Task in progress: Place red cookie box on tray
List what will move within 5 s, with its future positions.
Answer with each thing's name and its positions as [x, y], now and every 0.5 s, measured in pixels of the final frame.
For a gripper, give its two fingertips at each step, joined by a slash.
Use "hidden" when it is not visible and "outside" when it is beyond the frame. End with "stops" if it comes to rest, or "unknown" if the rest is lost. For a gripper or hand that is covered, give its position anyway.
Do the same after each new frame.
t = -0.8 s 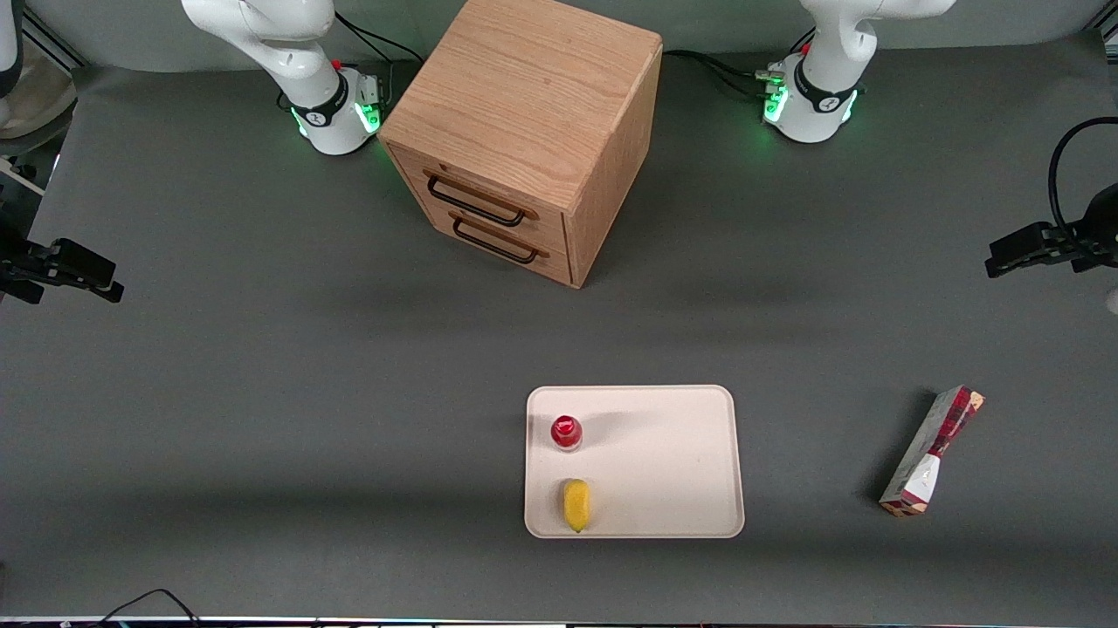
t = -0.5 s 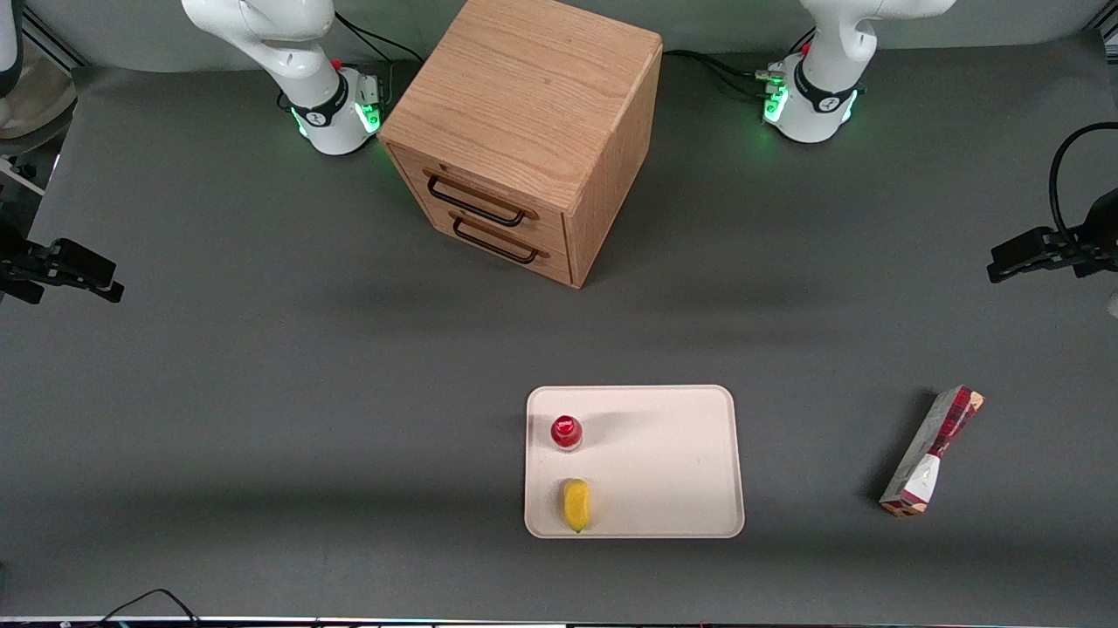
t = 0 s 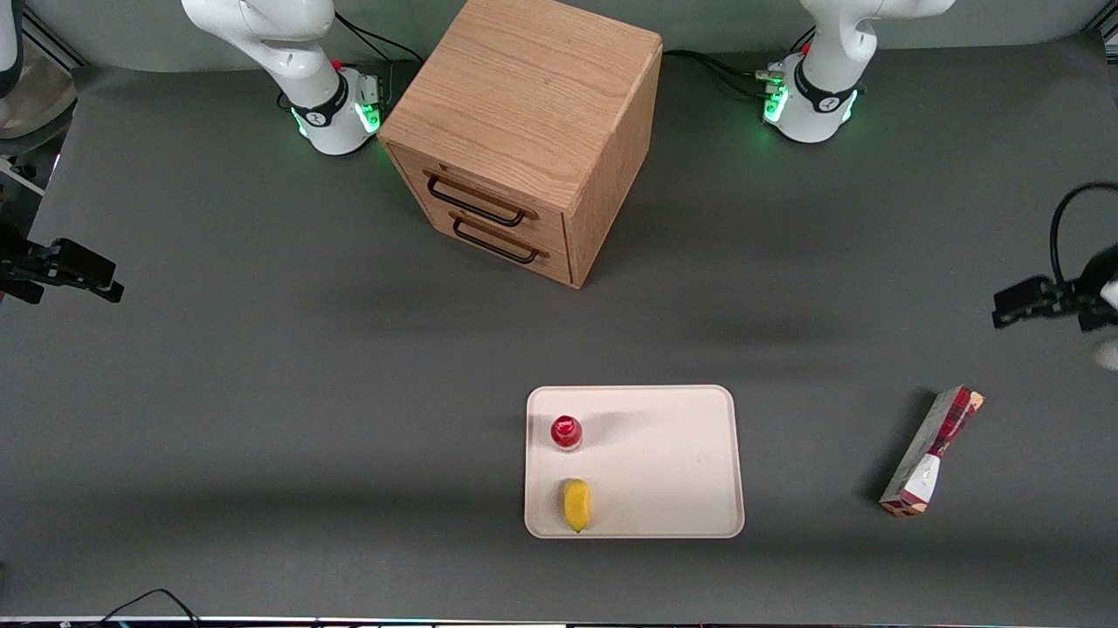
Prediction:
red cookie box: [933, 452] [933, 452] [933, 452] [937, 450] [955, 444] [969, 438] [863, 432] [756, 426] [728, 431] [723, 445] [721, 448]
right gripper: outside outside outside [918, 448]/[956, 464] [938, 446]/[973, 457] [953, 445]/[985, 450] [848, 441]/[879, 443] [742, 438]/[772, 436] [715, 441]/[744, 440] [709, 454]/[739, 452] [720, 453]/[766, 451]

